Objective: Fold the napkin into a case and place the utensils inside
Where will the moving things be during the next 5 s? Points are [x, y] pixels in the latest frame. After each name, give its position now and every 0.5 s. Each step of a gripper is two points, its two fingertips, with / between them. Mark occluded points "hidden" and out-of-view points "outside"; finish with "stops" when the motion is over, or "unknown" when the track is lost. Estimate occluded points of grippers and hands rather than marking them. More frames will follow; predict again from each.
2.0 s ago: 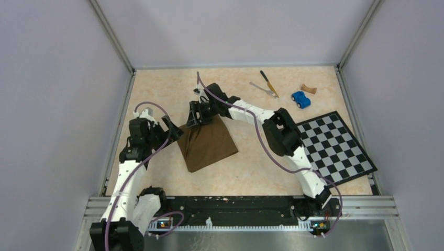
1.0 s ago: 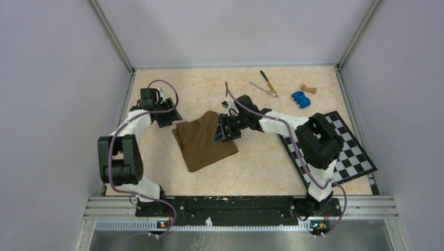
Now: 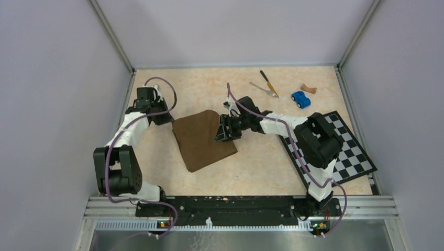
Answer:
brown cloth napkin: [204, 139] [204, 141] [215, 134] [218, 134] stops
robot's left gripper: [173, 120]/[173, 120] [172, 129]/[173, 129] [165, 121]/[177, 116] [190, 133]/[200, 129] [193, 152]/[205, 148] [196, 160]/[202, 157] [199, 161]/[202, 159] stops
robot's right gripper: [214, 141]/[222, 141] [218, 142]/[224, 142] [234, 129]/[239, 127] [220, 127]/[227, 126] [233, 137]/[241, 136] [241, 147]/[250, 149] [244, 149]/[250, 154] [245, 151]/[248, 155] [246, 152]/[248, 155] [246, 152]/[248, 154] [247, 150]/[247, 151]

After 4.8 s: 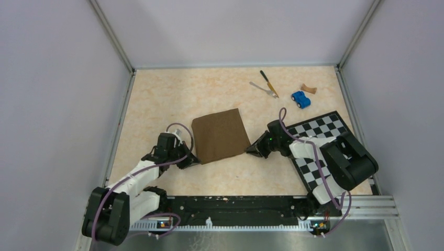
robot's left gripper: [200, 161]/[200, 161] [200, 161]/[200, 161] [200, 161]/[200, 161] [200, 159]/[200, 159] [201, 157]/[201, 157] [201, 157]/[201, 157] [201, 157]/[201, 157] [204, 157]/[204, 157] [204, 162]/[204, 162] [205, 163]/[205, 163] [198, 150]/[203, 148]
robot's right gripper: [246, 150]/[247, 151] [246, 150]/[248, 152] [246, 149]/[246, 149] [246, 148]/[246, 148] [243, 144]/[245, 146] [243, 144]/[246, 147] [244, 146]/[244, 146] [243, 135]/[243, 135] [244, 138]/[244, 138] [245, 137]/[245, 137] [247, 137]/[247, 137]

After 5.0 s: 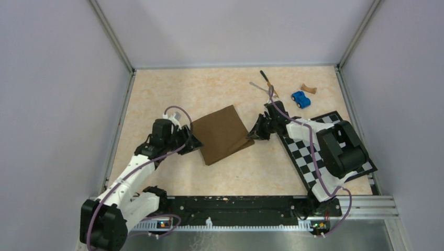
robot's left gripper: [199, 147]/[203, 145] [202, 136]/[204, 134] [189, 134]/[194, 128] [193, 131]/[196, 124] [195, 130]/[197, 125] [195, 126]/[195, 126] [191, 127]/[191, 126] [191, 116]/[191, 116] [195, 130]/[195, 130] [193, 127]/[193, 126] [193, 127]/[197, 125]
robot's right gripper: [248, 137]/[248, 137] [253, 137]/[254, 137] [254, 133]/[258, 133] [252, 130]/[258, 131] [226, 139]/[231, 139] [208, 148]/[211, 148] [212, 154]/[214, 155] [206, 148]/[208, 148] [211, 158]/[213, 158] [204, 156]/[207, 156] [212, 148]/[215, 148]

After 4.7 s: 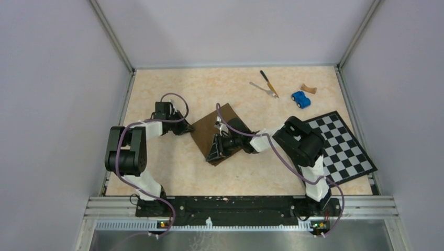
robot's left gripper: [193, 129]/[193, 129] [202, 124]/[209, 122] [209, 148]/[218, 146] [209, 154]/[217, 151] [208, 156]/[217, 153] [208, 155]/[216, 153] [198, 154]/[207, 150] [183, 152]/[195, 145] stops
robot's right gripper: [206, 160]/[209, 160] [229, 131]/[233, 132] [252, 135]/[257, 136] [253, 136]/[256, 136] [252, 134]/[254, 134] [251, 134]/[253, 135] [235, 128]/[235, 128] [200, 127]/[200, 127] [192, 130]/[192, 130] [189, 130]/[189, 130] [188, 130]/[188, 130]

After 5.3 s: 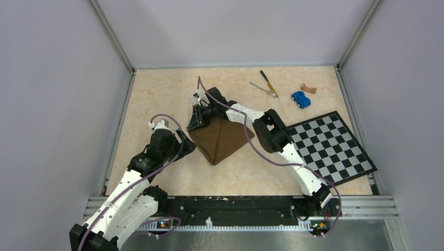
robot's left gripper: [182, 152]/[195, 145] [187, 138]/[188, 137] [196, 131]/[196, 131] [195, 131]/[195, 131] [195, 129]/[195, 129] [187, 127]/[194, 122] [185, 128]/[189, 126] [185, 126]/[186, 125] [185, 124]/[185, 124] [182, 125]/[187, 122] [192, 123]/[195, 121]
robot's right gripper: [187, 131]/[189, 131] [204, 113]/[208, 114] [206, 148]/[207, 148] [207, 159]/[208, 159] [207, 156]/[210, 156] [209, 158]/[212, 158] [210, 158]/[212, 157] [210, 158]/[212, 158] [210, 158]/[212, 158] [208, 159]/[210, 159] [203, 155]/[204, 155]

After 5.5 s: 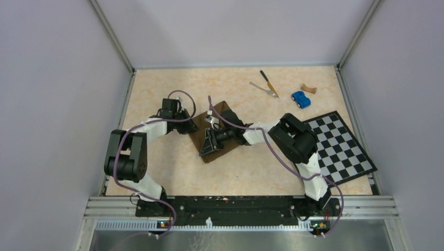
brown cloth napkin: [217, 131] [217, 130] [217, 130] [217, 129] [217, 129] [217, 129] [218, 128] [219, 128] [224, 131] [229, 134] [230, 134]
robot's left gripper: [197, 129]/[198, 128] [196, 127]/[196, 127] [195, 126]/[197, 125] [207, 127]/[207, 127] [209, 150]/[209, 150] [209, 151]/[209, 151] [211, 142]/[213, 142] [192, 121]/[201, 116] [189, 130]/[198, 124] [184, 137]/[194, 129] [185, 140]/[195, 132]
robot's right gripper: [199, 155]/[201, 155] [201, 159]/[203, 159] [205, 142]/[208, 142] [216, 109]/[217, 109] [214, 116]/[216, 116] [221, 102]/[222, 103] [226, 94]/[229, 96] [221, 142]/[224, 142] [238, 148]/[242, 147] [217, 156]/[224, 149] [223, 159]/[226, 155]

